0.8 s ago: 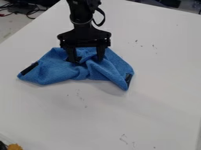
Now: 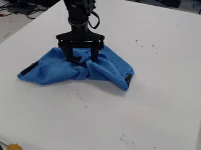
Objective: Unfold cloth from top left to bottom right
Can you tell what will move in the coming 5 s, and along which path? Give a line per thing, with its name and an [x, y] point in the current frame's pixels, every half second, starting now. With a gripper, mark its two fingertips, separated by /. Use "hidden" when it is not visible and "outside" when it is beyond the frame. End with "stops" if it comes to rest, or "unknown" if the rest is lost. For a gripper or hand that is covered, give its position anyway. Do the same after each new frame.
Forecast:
blue cloth: [80, 66] [80, 66] [80, 66] [79, 66] [79, 66] [79, 66] [79, 66] [80, 66] [81, 66] [75, 78] [72, 86]
black robot gripper: [70, 62]/[94, 62] [71, 60]/[94, 60] [71, 58]/[94, 58] [72, 56]/[94, 56] [73, 57]/[93, 58] [77, 59]/[91, 60] [82, 61]/[86, 61] [82, 61]/[85, 61] [79, 58]/[83, 58] [85, 94]/[90, 93] [88, 122]/[98, 117]

